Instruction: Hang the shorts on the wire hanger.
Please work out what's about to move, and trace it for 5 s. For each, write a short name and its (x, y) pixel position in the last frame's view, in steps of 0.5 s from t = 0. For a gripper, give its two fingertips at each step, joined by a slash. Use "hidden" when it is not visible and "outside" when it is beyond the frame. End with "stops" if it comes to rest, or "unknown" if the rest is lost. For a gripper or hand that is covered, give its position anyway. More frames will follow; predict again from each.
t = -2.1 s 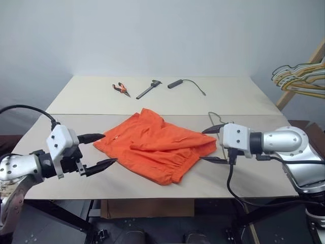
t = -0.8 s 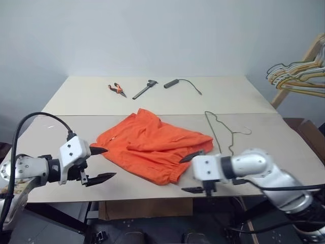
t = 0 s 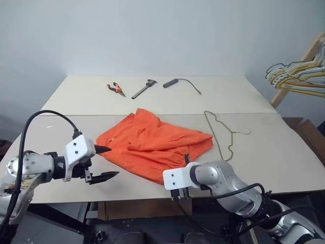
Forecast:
orange shorts: (152, 146) (159, 146) (159, 146) (149, 114) (136, 74) (130, 52) (140, 126) (141, 149) (140, 156) (138, 159) (136, 160)
green wire hanger: (224, 134) (221, 133) (220, 132) (219, 131) (217, 131) (214, 129) (207, 129) (211, 131) (213, 132) (213, 131) (211, 129)
left gripper: (112, 149)/(120, 172) (109, 150)/(114, 172) (115, 159)/(116, 175) (96, 109)/(96, 118) (72, 45)/(72, 49) (65, 29)/(66, 29) (99, 146)/(99, 148) (97, 195)/(97, 199) (99, 188)/(97, 204) (112, 162)/(111, 190) (126, 149)/(130, 175)
right gripper: (166, 176)/(167, 179) (196, 166)/(197, 168) (195, 164)/(196, 166) (191, 118)/(192, 120) (185, 59)/(186, 61) (183, 35)/(183, 37) (179, 130)/(179, 132) (184, 157)/(186, 161) (190, 152)/(193, 165) (203, 134)/(204, 153) (212, 134)/(208, 145)

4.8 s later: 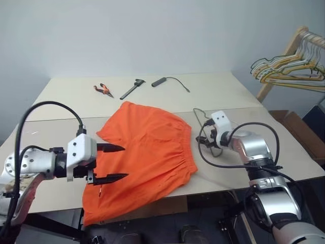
orange shorts: (138, 159) (133, 161) (132, 161) (134, 161) stops
green wire hanger: (213, 130) (208, 129) (205, 130) (207, 106) (172, 73) (154, 77) (154, 79) (136, 76) (138, 71) (142, 71) (145, 71)
left gripper: (125, 149)/(129, 175) (127, 148)/(131, 174) (128, 148)/(131, 174) (134, 114)/(144, 130) (151, 83)/(155, 84) (150, 77)/(152, 77) (148, 78)/(150, 78) (121, 76)/(123, 77) (118, 72)/(120, 73) (122, 73)/(124, 74) (131, 78)/(137, 80)
right gripper: (213, 131)/(209, 145) (210, 139)/(208, 145) (209, 141)/(207, 145) (208, 125)/(206, 127) (181, 107)/(179, 108) (170, 112)/(167, 115) (173, 110)/(164, 120) (186, 117)/(181, 130) (168, 130)/(167, 142) (162, 133)/(162, 141) (162, 132)/(161, 135)

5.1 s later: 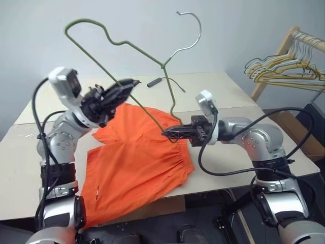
orange shorts: (135, 161) (137, 160) (136, 160) (135, 160) (135, 161) (135, 161) (135, 161) (143, 151) (142, 151) (137, 154) (134, 156)
green wire hanger: (145, 71) (194, 83) (205, 110) (215, 136) (217, 150) (205, 145) (193, 139) (193, 119) (178, 107) (163, 110) (154, 116)
left gripper: (133, 79)/(140, 81) (138, 133)/(144, 151) (137, 140)/(141, 160) (135, 146)/(137, 169) (134, 150)/(135, 174) (135, 149)/(135, 173) (136, 148)/(137, 172) (136, 142)/(138, 165) (139, 93)/(143, 118) (138, 92)/(138, 116) (138, 106)/(137, 119)
right gripper: (162, 132)/(161, 134) (195, 127)/(194, 129) (209, 148)/(209, 149) (223, 168)/(223, 170) (229, 179)/(228, 181) (218, 172)/(217, 173) (207, 164)/(206, 165) (205, 146)/(204, 148) (198, 135)/(197, 137) (190, 133)/(189, 135) (185, 134)/(184, 136)

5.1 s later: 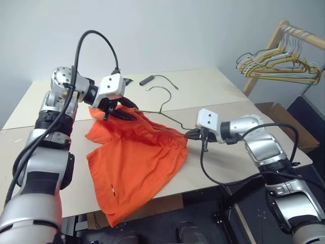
orange shorts: (134, 156) (134, 156) (134, 156) (133, 156) (134, 156) (137, 157) (142, 155) (147, 153) (151, 150) (154, 151) (156, 152)
green wire hanger: (152, 117) (152, 117) (151, 113) (150, 112) (150, 113) (143, 118) (145, 117) (147, 116) (150, 115) (153, 116) (155, 116)
left gripper: (139, 109)/(137, 119) (135, 112)/(138, 118) (133, 111)/(135, 115) (132, 110)/(135, 114) (132, 112)/(135, 116) (124, 114)/(126, 118) (126, 113)/(129, 117) (129, 112)/(132, 116) (132, 111)/(135, 115) (133, 112)/(136, 116) (135, 108)/(137, 116)
right gripper: (185, 134)/(184, 136) (185, 133)/(183, 136) (212, 115)/(201, 129) (190, 149)/(181, 158) (179, 147)/(178, 149) (190, 142)/(189, 143) (188, 133)/(187, 136) (185, 123)/(184, 128) (182, 114)/(181, 120) (180, 115)/(176, 126) (180, 117)/(176, 126)

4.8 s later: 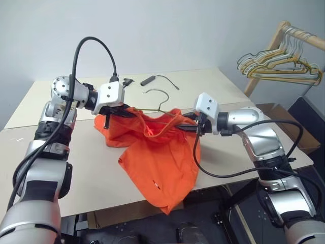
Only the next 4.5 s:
orange shorts: (155, 152) (157, 152) (182, 145) (219, 139) (252, 133) (270, 130) (284, 127) stops
green wire hanger: (154, 117) (157, 115) (191, 104) (251, 102) (302, 104) hidden hidden hidden hidden hidden
left gripper: (134, 112)/(137, 116) (136, 101)/(136, 116) (127, 89)/(134, 112) (128, 78)/(138, 103) (132, 71)/(144, 95) (135, 71)/(146, 95) (137, 72)/(148, 95) (138, 73)/(148, 98) stops
right gripper: (179, 116)/(175, 127) (182, 118)/(179, 124) (209, 117)/(207, 120) (255, 108)/(254, 110) (296, 100)/(295, 102) outside outside outside outside (324, 24)/(306, 24)

